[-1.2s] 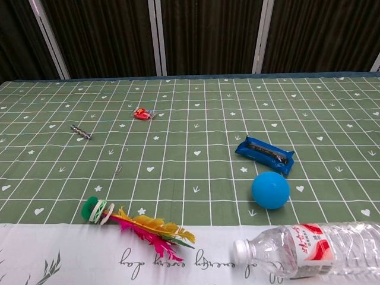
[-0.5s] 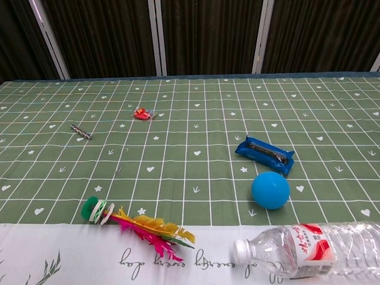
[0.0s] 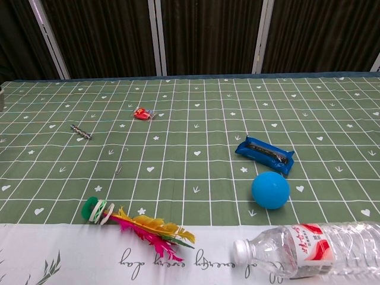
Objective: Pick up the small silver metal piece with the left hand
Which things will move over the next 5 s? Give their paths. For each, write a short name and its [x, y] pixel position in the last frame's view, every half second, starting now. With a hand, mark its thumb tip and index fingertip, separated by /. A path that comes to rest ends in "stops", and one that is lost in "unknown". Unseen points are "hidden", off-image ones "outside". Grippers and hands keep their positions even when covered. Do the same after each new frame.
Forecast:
small silver metal rod: [81, 132] [81, 132] [81, 132] [81, 132] [81, 132] [81, 132] [82, 133] [88, 124] [106, 122] [107, 134] [109, 145]
left robot hand: outside [40, 132]/[50, 121] [75, 137]/[84, 129] [83, 140]/[91, 132] [86, 141]/[93, 134] [88, 140]/[92, 135] [90, 137]/[93, 134] [96, 127]/[100, 123] [112, 117]/[115, 114] [114, 117]/[116, 115] [115, 128]/[118, 127]

